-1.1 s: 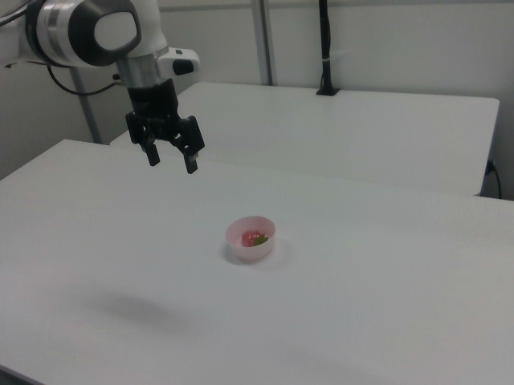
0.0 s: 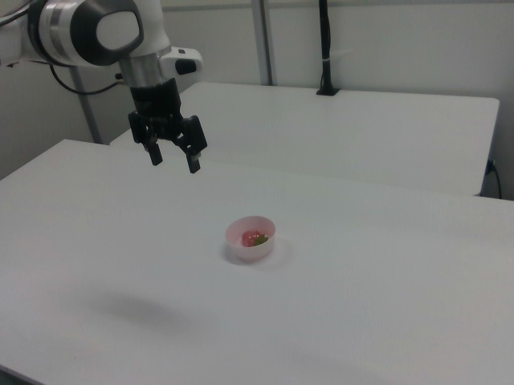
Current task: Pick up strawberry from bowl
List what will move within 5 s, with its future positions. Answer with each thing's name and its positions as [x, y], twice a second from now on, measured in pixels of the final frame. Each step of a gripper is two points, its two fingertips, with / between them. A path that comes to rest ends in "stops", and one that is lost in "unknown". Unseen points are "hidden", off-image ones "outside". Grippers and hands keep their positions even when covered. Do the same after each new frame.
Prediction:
red strawberry: [254, 239] [254, 239] [254, 239] [254, 239] [254, 239] [254, 239] [253, 239] [252, 240] [252, 239] [257, 239] [274, 247]
black two-finger gripper: [157, 164]/[194, 172] [188, 173]/[224, 181] [215, 185]/[249, 192] [224, 208]/[258, 211] [233, 230]/[267, 231] [236, 237]/[267, 237] [241, 243]/[267, 240] [244, 243]/[265, 240] [244, 239]/[265, 238] [248, 236]/[269, 237] [264, 241]/[287, 243]

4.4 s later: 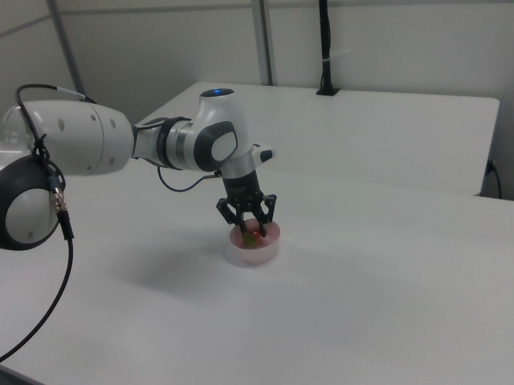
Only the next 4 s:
red strawberry: [252, 237] [270, 245] [287, 254] [314, 272] [385, 341] [429, 383] stops
black two-finger gripper: [244, 235]/[264, 236] [260, 240]/[282, 241] [277, 244]/[300, 247] [292, 253]/[318, 256] [306, 280]/[335, 285] [308, 287]/[343, 293] [293, 258]/[336, 266] [246, 214]/[288, 222] [209, 180]/[248, 188]

